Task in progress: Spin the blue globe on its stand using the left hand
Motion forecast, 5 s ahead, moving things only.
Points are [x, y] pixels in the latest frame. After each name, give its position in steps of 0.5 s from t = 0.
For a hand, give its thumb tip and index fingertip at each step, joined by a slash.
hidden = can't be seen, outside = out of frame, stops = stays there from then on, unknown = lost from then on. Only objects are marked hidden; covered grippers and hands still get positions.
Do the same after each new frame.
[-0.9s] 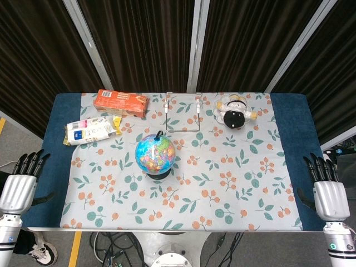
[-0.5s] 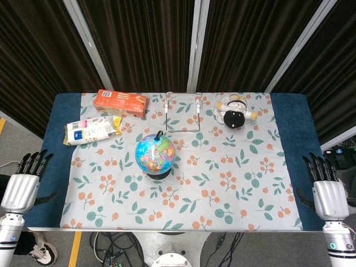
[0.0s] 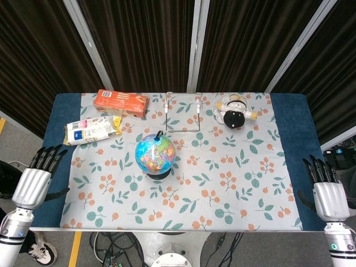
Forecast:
left robot hand: [70, 189]/[67, 150] [109, 184]/[119, 149] [132, 187]/[150, 156] [139, 188]/[160, 159] [138, 188]/[158, 159] [125, 185]/[143, 154] [121, 182]/[136, 149] [135, 188]/[153, 157] [137, 190]/[156, 159] [130, 188]/[147, 156] [129, 188]/[145, 156]

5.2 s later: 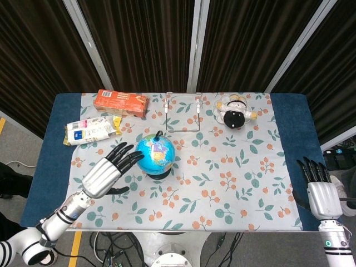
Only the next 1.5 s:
blue globe on black stand: [155, 155] [155, 155] [154, 154] [145, 159]
left robot hand: [129, 188]/[144, 156] [141, 189]/[159, 159] [137, 186]/[154, 156] [112, 179]/[121, 145]

